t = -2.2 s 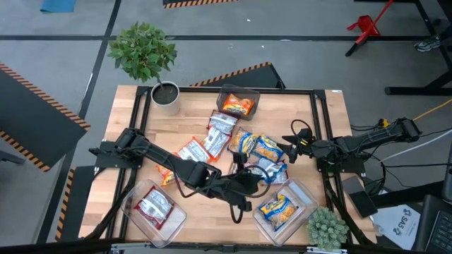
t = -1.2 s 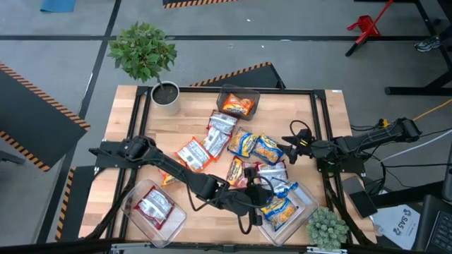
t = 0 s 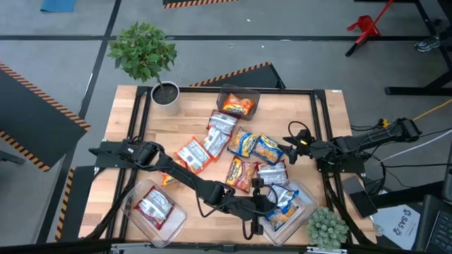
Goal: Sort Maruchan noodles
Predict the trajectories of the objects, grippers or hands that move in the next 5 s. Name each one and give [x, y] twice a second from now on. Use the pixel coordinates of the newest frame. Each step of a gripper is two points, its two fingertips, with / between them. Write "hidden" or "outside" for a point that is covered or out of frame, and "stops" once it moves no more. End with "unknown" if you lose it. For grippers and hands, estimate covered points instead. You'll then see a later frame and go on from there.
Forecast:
blue noodle packet with white label: [282, 198] [287, 198] [287, 201] [284, 206] [280, 214] [278, 220] stops
blue and yellow noodle packet: [268, 150] [268, 150] [268, 150] [268, 150] [268, 150] [268, 150] [270, 150] [269, 150] [266, 151] [252, 158] [250, 162]
red and yellow noodle packet: [241, 174] [241, 174] [241, 174] [241, 174] [241, 174] [241, 174] [241, 174] [241, 174] [239, 176] [229, 181] [224, 185]
robot's left gripper: [278, 206]/[278, 206] [282, 204]/[282, 204] [281, 208]/[281, 208] [278, 213]/[278, 213] [275, 217]/[275, 220] [276, 203]/[276, 209] [256, 150]/[257, 156] [246, 149]/[245, 154] [235, 158]/[235, 162] [234, 150]/[235, 154] [231, 149]/[231, 155]
robot's right gripper: [278, 145]/[283, 139] [278, 145]/[283, 139] [278, 146]/[284, 139] [278, 146]/[284, 139] [279, 146]/[284, 139] [278, 145]/[284, 137] [286, 135]/[295, 127] [278, 137]/[287, 132] [281, 142]/[291, 138] [254, 148]/[258, 144] [250, 136]/[256, 131]

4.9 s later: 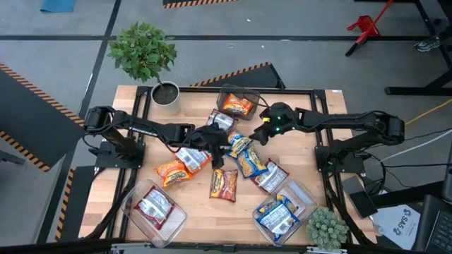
blue and yellow noodle packet: [237, 144] [237, 144] [237, 143] [238, 143] [238, 142] [243, 148] [251, 158] [266, 173] [286, 189] [287, 200] [285, 210]
robot's left gripper: [232, 147]/[233, 152] [233, 159]/[232, 166] [230, 152]/[227, 164] [230, 143]/[229, 155] [229, 146]/[229, 152] [233, 150]/[233, 150] [238, 155]/[238, 155] [256, 168]/[256, 168] [270, 184]/[270, 184] [272, 207]/[272, 207] [269, 209]/[269, 209]
robot's right gripper: [249, 136]/[254, 131] [251, 137]/[257, 132] [252, 138]/[258, 132] [253, 138]/[258, 133] [252, 138]/[258, 133] [254, 135]/[261, 130] [263, 132]/[272, 127] [274, 126]/[282, 121] [302, 125]/[311, 122] [304, 126]/[313, 124] [306, 128]/[315, 125]

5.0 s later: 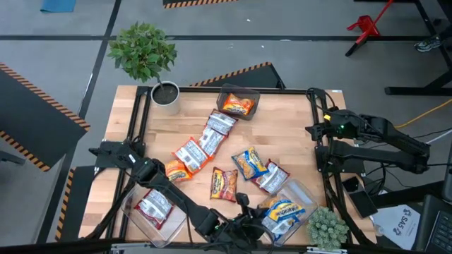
blue and yellow noodle packet: [285, 210] [283, 214] [282, 219] [281, 222] stops
robot's left gripper: [269, 209]/[269, 209] [271, 213]/[271, 213] [272, 222]/[272, 225] [269, 224]/[268, 233] [264, 215]/[263, 227] [259, 178]/[259, 189] [267, 162]/[268, 172] [275, 183]/[278, 194] [256, 178]/[259, 187] [238, 141]/[240, 147] [236, 141]/[239, 146]
robot's right gripper: [306, 128]/[315, 125] [306, 128]/[315, 125] [305, 129]/[314, 126] [305, 130]/[313, 128] [305, 130]/[313, 128] [305, 130]/[313, 127] [306, 128]/[315, 124] [306, 128]/[315, 123] [307, 125]/[316, 121] [308, 122]/[318, 120] [309, 119]/[319, 118]

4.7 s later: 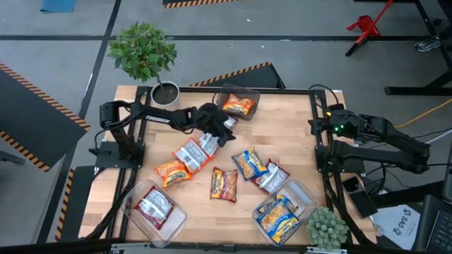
blue and yellow noodle packet: [250, 164] [250, 164] [250, 164] [251, 165] [252, 160] [263, 154] [277, 160] [285, 175] [291, 185] [294, 188] [297, 191]
robot's left gripper: [234, 134]/[236, 140] [238, 144]/[240, 150] [240, 153]/[243, 159] [237, 158]/[239, 163] [239, 157]/[239, 157] [251, 147]/[251, 147] [267, 150]/[267, 150] [282, 163]/[282, 163] [285, 175]/[285, 175] [290, 178]/[290, 178] [298, 182]/[298, 182]

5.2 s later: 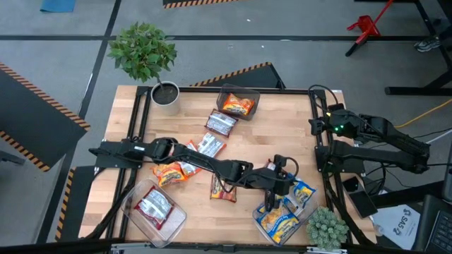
robot's left gripper: [297, 182]/[297, 182] [296, 186]/[296, 186] [296, 187]/[295, 191] [295, 167]/[295, 173] [270, 153]/[270, 158] [267, 169]/[268, 173] [258, 180]/[257, 184] [258, 189]/[255, 196] [260, 176]/[256, 187] [258, 175]/[256, 186] [257, 179]/[257, 180]

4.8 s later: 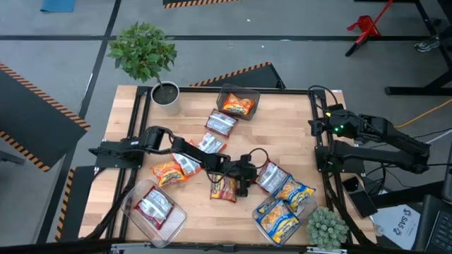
dark red noodle packet with white label: [272, 178] [262, 170] [247, 166] [208, 176] [173, 203] [158, 209] [159, 211] [160, 212] [160, 213] [161, 215] hidden
robot's left gripper: [257, 177]/[257, 183] [255, 177]/[255, 177] [242, 158]/[242, 158] [206, 167]/[206, 167] [163, 204]/[163, 204] [145, 216]/[145, 216] [146, 219]/[146, 219] [146, 229]/[146, 229] [156, 220]/[156, 220] [165, 223]/[165, 223] [182, 224]/[179, 227]

